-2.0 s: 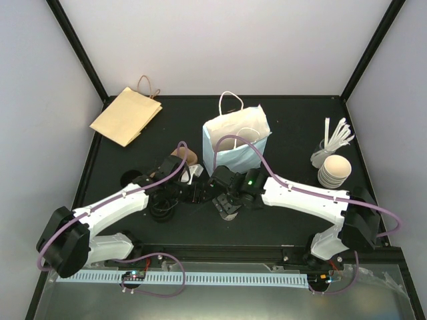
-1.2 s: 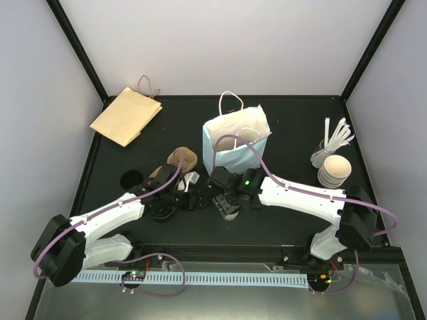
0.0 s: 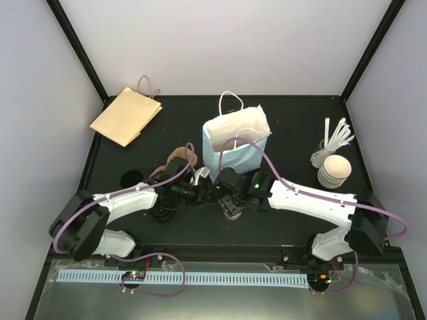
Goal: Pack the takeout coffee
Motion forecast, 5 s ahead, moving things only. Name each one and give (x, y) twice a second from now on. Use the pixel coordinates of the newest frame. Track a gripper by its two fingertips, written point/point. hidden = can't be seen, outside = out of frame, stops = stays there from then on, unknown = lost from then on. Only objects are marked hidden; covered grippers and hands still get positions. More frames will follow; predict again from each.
right gripper: (225, 215)/(242, 205) (225, 214)/(243, 206) (225, 213)/(242, 207) (225, 214)/(242, 207) (225, 215)/(242, 207) (225, 215)/(242, 207) (224, 215)/(241, 207) (222, 215)/(239, 207) (221, 214)/(238, 209) (221, 212)/(238, 205) (238, 213)/(233, 199)

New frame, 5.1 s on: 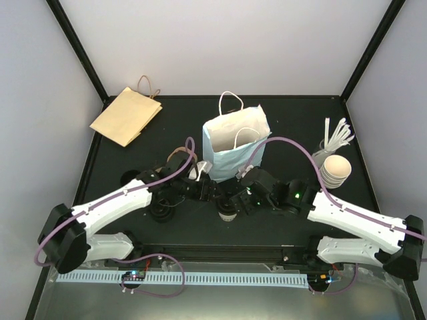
left gripper: (226, 193)/(221, 205) (226, 198)/(218, 211) (219, 204)/(206, 217) (218, 205)/(205, 217) (218, 205)/(206, 217) (228, 205)/(211, 216) (229, 205)/(211, 217) (232, 206)/(213, 218) (235, 208)/(215, 218) stops
right gripper: (241, 213)/(232, 198) (241, 208)/(237, 194) (244, 209)/(241, 195) (245, 210)/(242, 195) (246, 210)/(242, 195) (249, 209)/(247, 195) stops

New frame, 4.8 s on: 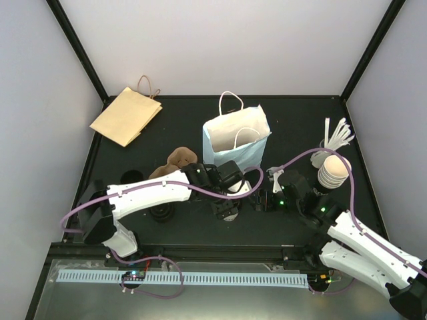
right gripper: (252, 209)/(250, 195) (252, 209)/(250, 195) (252, 209)/(250, 195) (249, 211)/(247, 198) (246, 213)/(244, 200) (243, 215)/(242, 202) (243, 216)/(242, 203) (242, 217)/(242, 203) (242, 217)/(242, 204) (240, 216)/(240, 203) (238, 215)/(238, 202)

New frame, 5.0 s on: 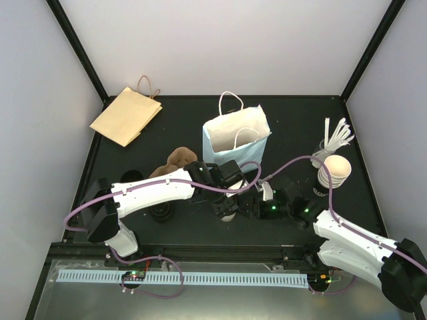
left gripper: (238, 208)/(219, 217) (238, 208)/(219, 217) (238, 208)/(219, 217) (238, 208)/(218, 217) (238, 208)/(218, 217) (237, 210)/(219, 219) (235, 210)/(217, 220) (223, 200)/(209, 211) (213, 193)/(203, 204) (207, 191)/(200, 202) (209, 192)/(203, 203)
right gripper: (238, 215)/(238, 202) (238, 215)/(238, 202) (238, 215)/(238, 202) (241, 215)/(239, 201) (249, 213)/(247, 199) (250, 213)/(247, 199) (249, 212)/(246, 199) (248, 212)/(243, 198) (242, 213)/(236, 199) (227, 218)/(222, 201) (221, 220)/(229, 208)

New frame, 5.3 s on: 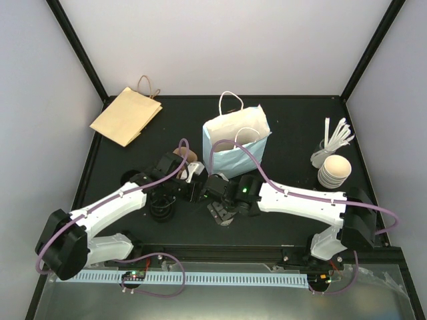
coffee cup with black lid: (223, 211) (223, 211) (223, 212) (222, 213) (222, 213) (222, 213) (222, 213) (222, 213) (222, 213) (223, 210) (226, 202)
left gripper: (211, 193)/(206, 204) (212, 193)/(207, 204) (213, 195)/(209, 207) (213, 197)/(210, 209) (214, 196)/(212, 208) (215, 197)/(213, 209) (216, 197)/(213, 209) (216, 197)/(213, 209) (209, 192)/(206, 204) (195, 181)/(190, 193) (187, 174)/(181, 189)
right gripper: (217, 221)/(234, 213) (217, 221)/(234, 213) (216, 219)/(233, 219) (215, 217)/(232, 223) (215, 217)/(232, 223) (215, 217)/(232, 223) (215, 217)/(232, 223) (215, 217)/(232, 223) (214, 217)/(231, 223) (215, 215)/(232, 221) (218, 205)/(235, 214)

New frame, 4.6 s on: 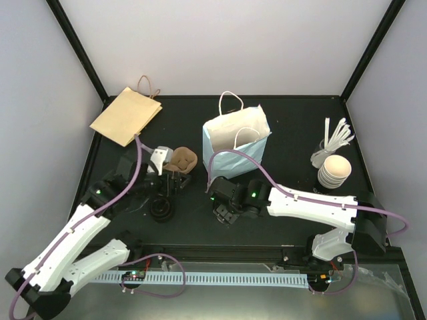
coffee cup with black lid: (223, 209) (227, 199) (231, 202) (235, 202) (239, 190) (242, 160) (247, 120) (256, 106) (248, 119) (247, 149) (233, 187)
light blue paper bag: (236, 143) (236, 143) (236, 143) (236, 143) (236, 143) (236, 143) (236, 143) (236, 143) (234, 143) (232, 148) (229, 172)
left gripper: (191, 177)/(185, 190) (186, 173)/(179, 189) (192, 172)/(184, 186) (197, 150)/(190, 167) (211, 123)/(204, 137) (220, 119)/(211, 130) (223, 121)/(213, 131) (222, 120)/(212, 130) (218, 118)/(209, 128) (220, 134)/(210, 142) (219, 149)/(208, 158)
right gripper: (215, 214)/(232, 221) (219, 202)/(236, 212) (222, 202)/(238, 214) (227, 199)/(242, 213) (238, 180)/(246, 200) (245, 148)/(245, 172) (250, 109)/(247, 133) (259, 98)/(255, 121) (248, 109)/(246, 133) (249, 138)/(249, 160) (235, 176)/(236, 198)

